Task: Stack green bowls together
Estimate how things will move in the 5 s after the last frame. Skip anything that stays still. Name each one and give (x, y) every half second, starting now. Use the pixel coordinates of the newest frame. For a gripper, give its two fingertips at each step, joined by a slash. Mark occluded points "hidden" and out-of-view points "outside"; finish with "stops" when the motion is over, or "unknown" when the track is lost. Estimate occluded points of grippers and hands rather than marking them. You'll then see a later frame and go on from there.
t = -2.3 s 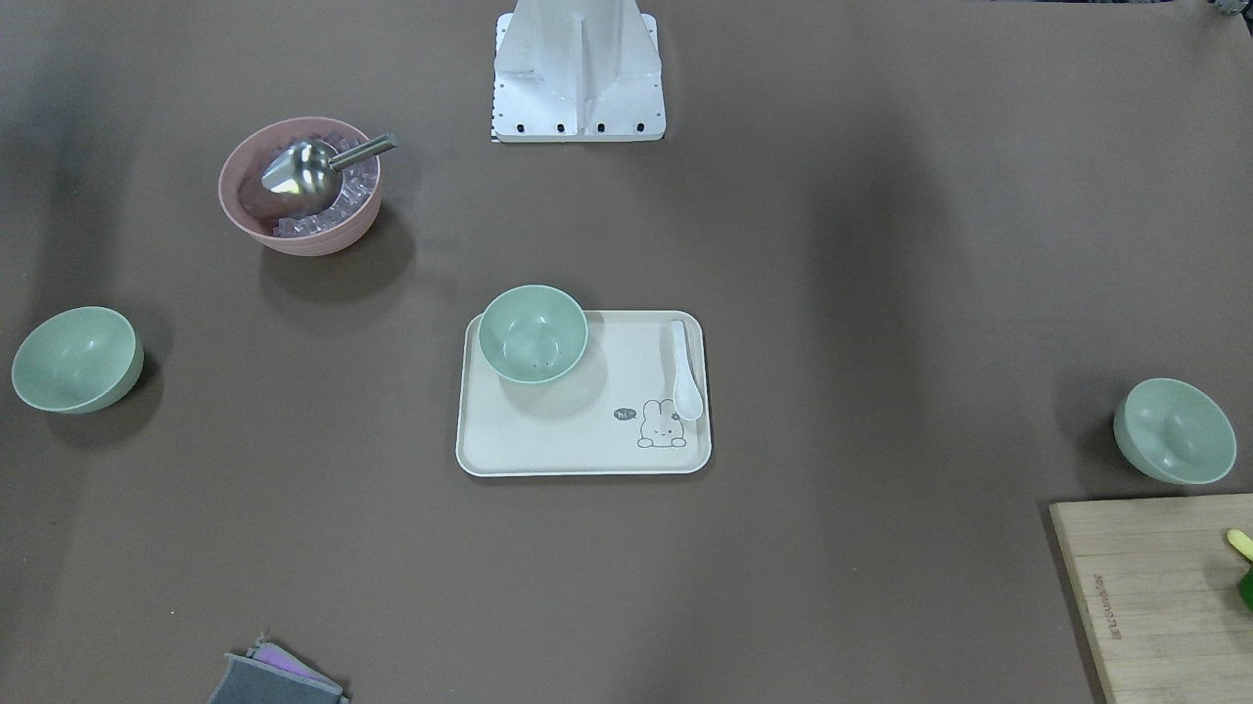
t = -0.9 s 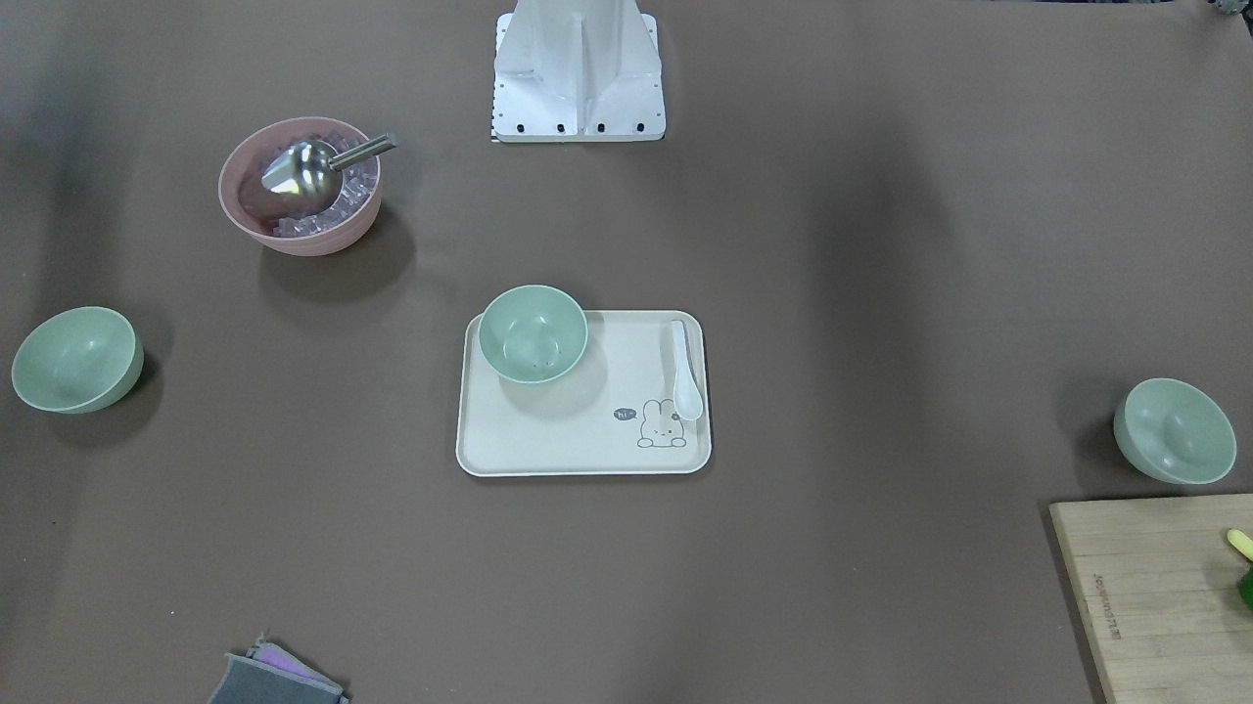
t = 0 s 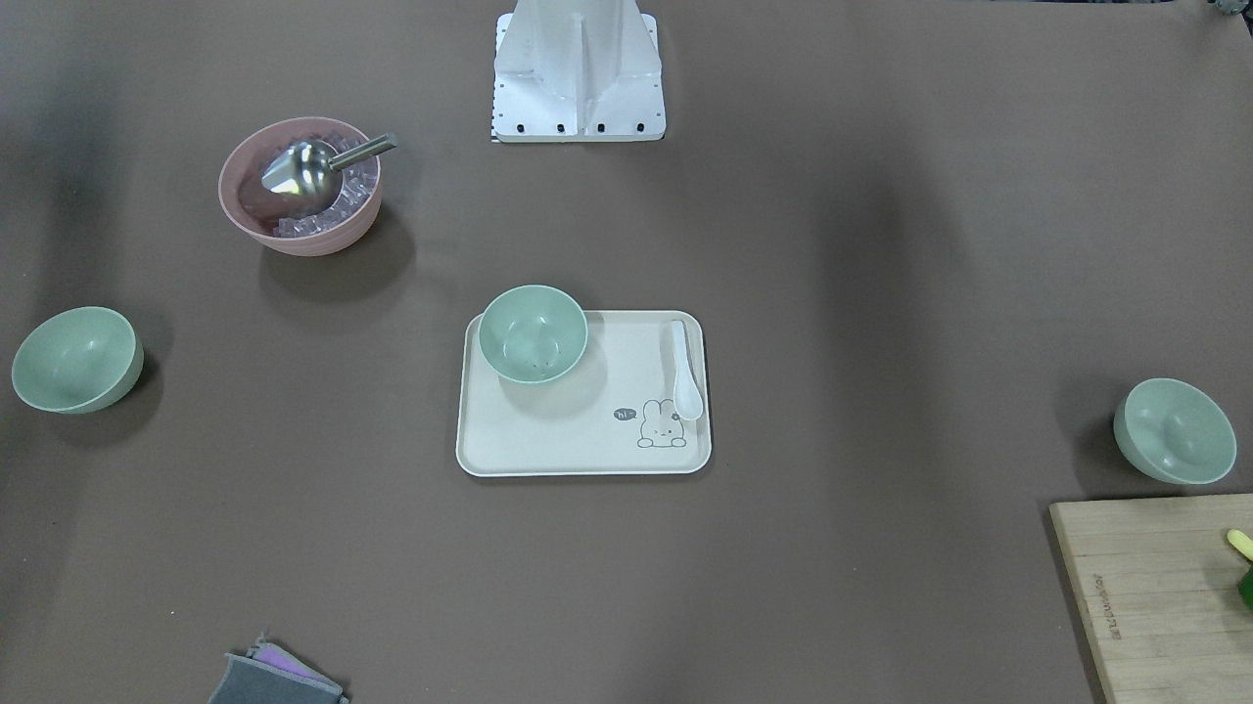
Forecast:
light green bowl: (1175, 430) (1175, 430) (1175, 430) (1175, 430) (1175, 430) (1175, 430) (1176, 430) (1176, 430) (1148, 417) (1121, 404) (985, 365)
robot's left gripper: outside outside outside outside/(1241, 407) outside/(1234, 428) outside/(1222, 426) outside/(1209, 425) (1238, 432)/(1216, 428) (1221, 431)/(1217, 430) (1181, 422)/(1177, 421) (1054, 388)/(1051, 387)

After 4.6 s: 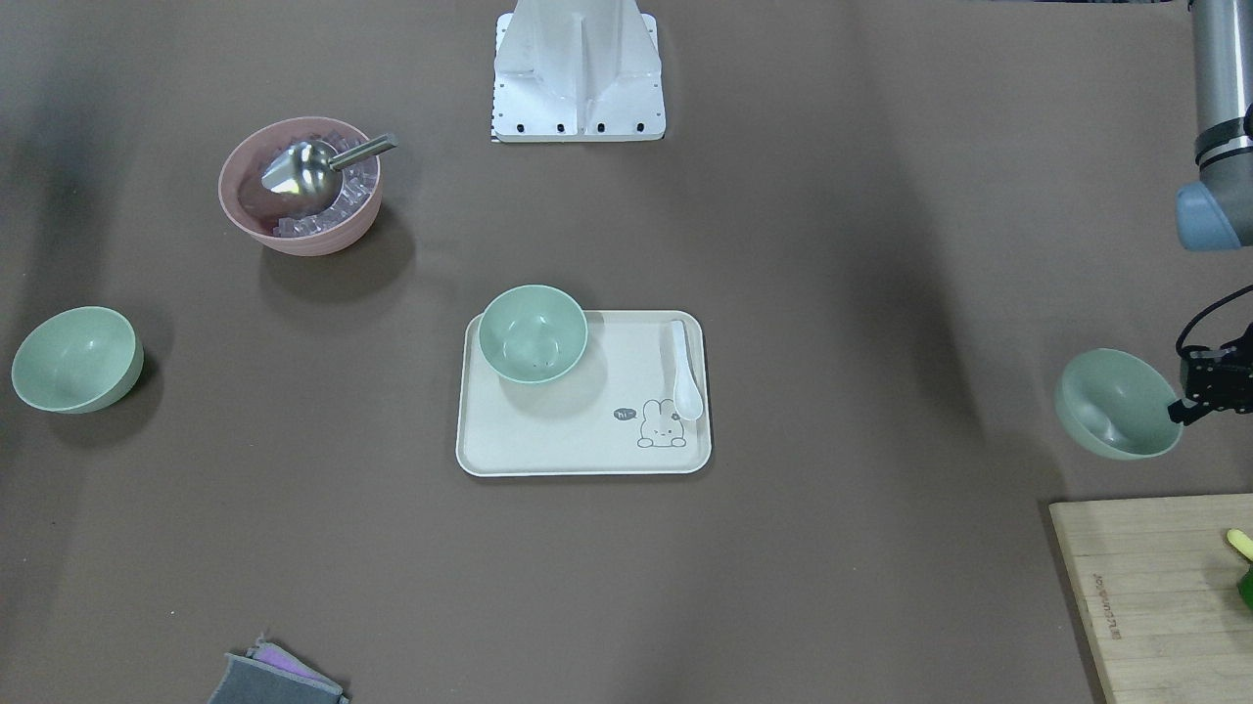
light green bowl: (1118, 403) (970, 361) (807, 318) (645, 279) (530, 301) (525, 310) (525, 320) stops
robot's left gripper: (1175, 420)/(1171, 419) (1036, 381)/(1032, 380) (834, 309)/(831, 308) (667, 280)/(663, 279) (594, 300)/(590, 300) (583, 308)/(579, 307) (583, 318)/(579, 318) stops

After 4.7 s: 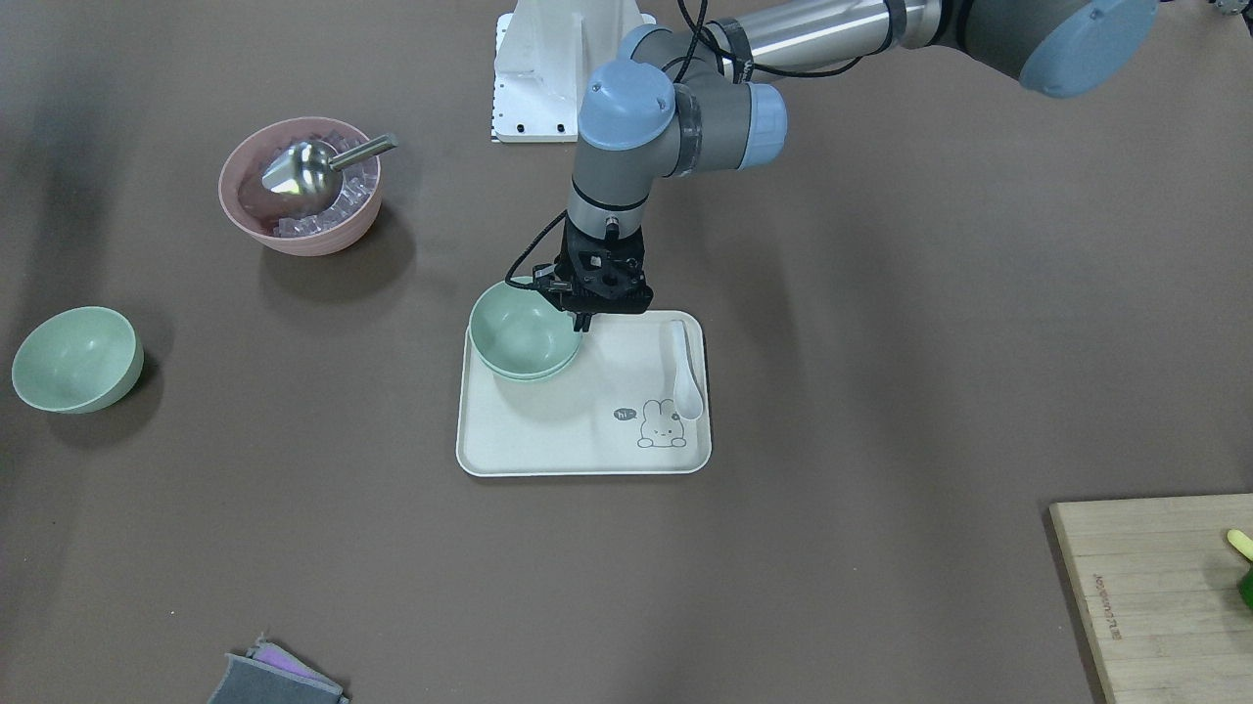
robot's left gripper: (582, 326)/(578, 325) (581, 324)/(575, 324) (613, 319)/(549, 311) (731, 291)/(655, 273) (981, 289)/(900, 262) (1180, 267)/(1109, 248) (1240, 271)/(1164, 255) stops
robot's right gripper: outside outside outside outside outside outside outside (38, 357)/outside (32, 362)/(5, 364) (34, 363)/(11, 364) (39, 364)/(18, 365)

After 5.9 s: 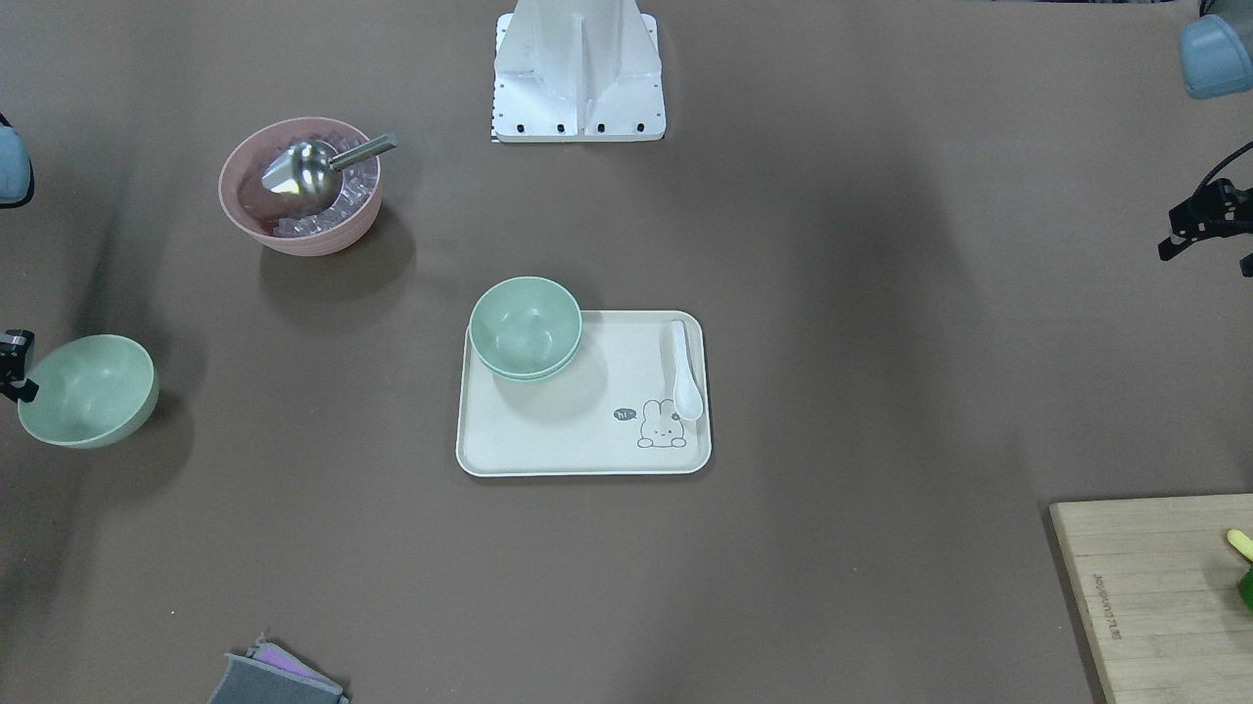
light green bowl: (88, 391) (116, 441) (204, 429) (321, 386) (427, 363) (519, 322) (525, 318) stops
robot's left gripper: (1239, 272)/(1163, 256) (1251, 266)/(1177, 251) outside outside outside outside stops
robot's right gripper: (33, 395)/(30, 396) (38, 450)/(35, 450) (121, 431)/(117, 431) (252, 389)/(249, 389) (399, 358)/(395, 358) (487, 318)/(484, 318) (493, 313)/(490, 313) (475, 317)/(472, 316) stops

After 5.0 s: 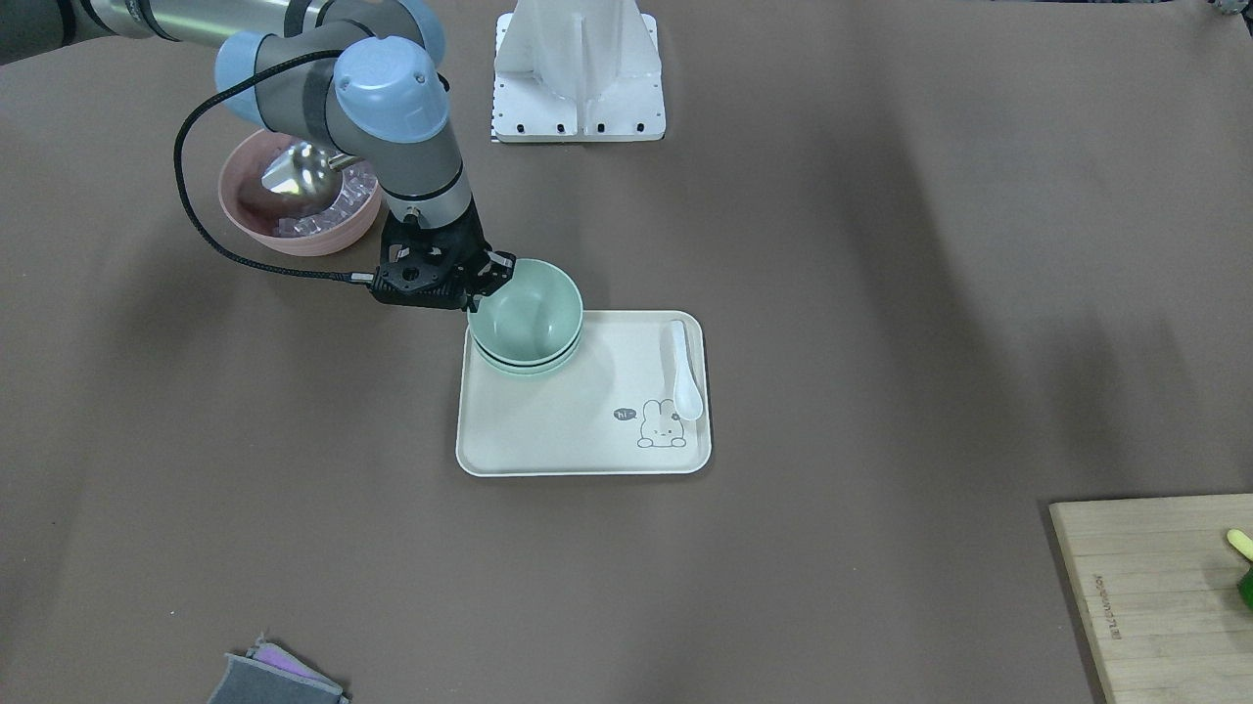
robot's right gripper: (478, 314)/(475, 314) (478, 317)/(475, 316) (484, 327)/(481, 327) (480, 329)/(477, 329) (478, 328)/(476, 328) (478, 328)/(475, 328) (483, 341)/(449, 339) (459, 352)/(382, 349) (293, 374)/(206, 378) (65, 352)/outside outside

